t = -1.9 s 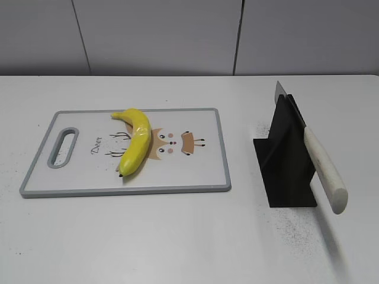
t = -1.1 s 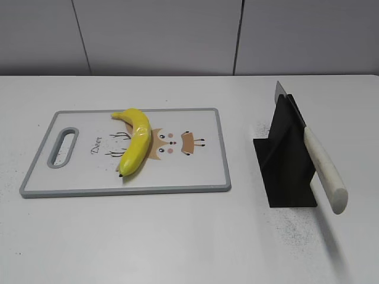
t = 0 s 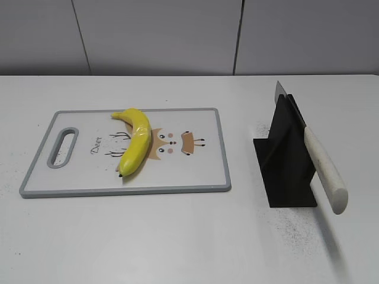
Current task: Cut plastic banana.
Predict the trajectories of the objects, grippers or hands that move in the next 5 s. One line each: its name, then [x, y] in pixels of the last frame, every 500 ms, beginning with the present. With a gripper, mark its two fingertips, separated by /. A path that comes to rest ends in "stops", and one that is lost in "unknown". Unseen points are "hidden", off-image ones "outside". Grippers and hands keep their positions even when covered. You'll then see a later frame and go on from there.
white-handled knife: [310, 144] [310, 144] [310, 144] [310, 144] [310, 144] [310, 144] [310, 144] [313, 143] [321, 133] [333, 103] [344, 60]
robot's right gripper: outside outside outside [362, 150]/outside [311, 160]/[354, 158] [304, 176]/[340, 173] [312, 178]/[324, 178] [309, 177]/[321, 178] [321, 157]/[333, 158] [336, 129]/[349, 130] [348, 72]/[361, 73]

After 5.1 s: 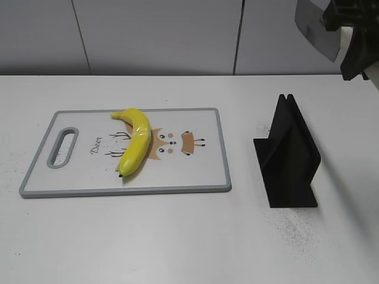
white-handled knife: [346, 50] [310, 37] [237, 36] [195, 53] [161, 73] [159, 77] [157, 81] [155, 90] [165, 122] [158, 106] [161, 72]
robot's left gripper: outside outside outside [24, 24]/[30, 60] [96, 60]/[93, 91] [105, 76]/[104, 96] [107, 85]/[107, 91] [115, 98]/[115, 98] [124, 137]/[124, 137] [124, 122]/[124, 122] [117, 92]/[117, 92]
robot's right gripper: [351, 69]/[364, 70] [320, 56]/[331, 53] [259, 54]/[265, 49] [233, 68]/[235, 61] [213, 80]/[212, 73] [207, 80]/[205, 73] [203, 88]/[201, 81] [201, 94]/[200, 87] [203, 136]/[202, 130] [199, 114]/[198, 108] [201, 78]/[201, 71]

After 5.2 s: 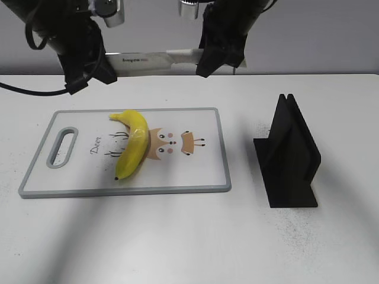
white-handled knife: [162, 62] [169, 66] [176, 57] [194, 35] [226, 12] [264, 17] [313, 34] [319, 90] [322, 105] [322, 111] [317, 121]
robot's left gripper: [115, 81]/[115, 81] [119, 69]/[119, 84] [111, 41]/[122, 68] [56, 12]/[84, 32] outside/[24, 58] outside outside outside outside stops
robot's right gripper: [204, 72]/[204, 66] [210, 74]/[209, 68] [215, 70]/[215, 64] [220, 51]/[223, 46] [235, 17]/[243, 15] [272, 33]/[282, 33] [314, 54]/[326, 54] [322, 113]/[334, 114] [325, 126]/[337, 126] [324, 125]/[335, 126] [316, 138]/[328, 138]

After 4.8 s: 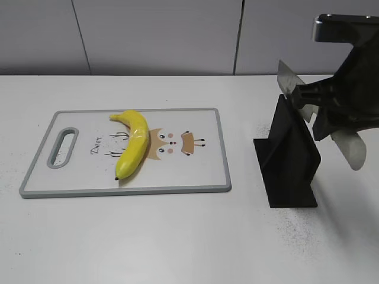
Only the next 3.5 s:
white-handled knife: [320, 114] [313, 131] [312, 142] [311, 146] stops
robot's right gripper: [320, 131]/[332, 131] [312, 149]/[323, 149] [296, 151]/[337, 150] [312, 122]/[353, 115] outside outside outside outside

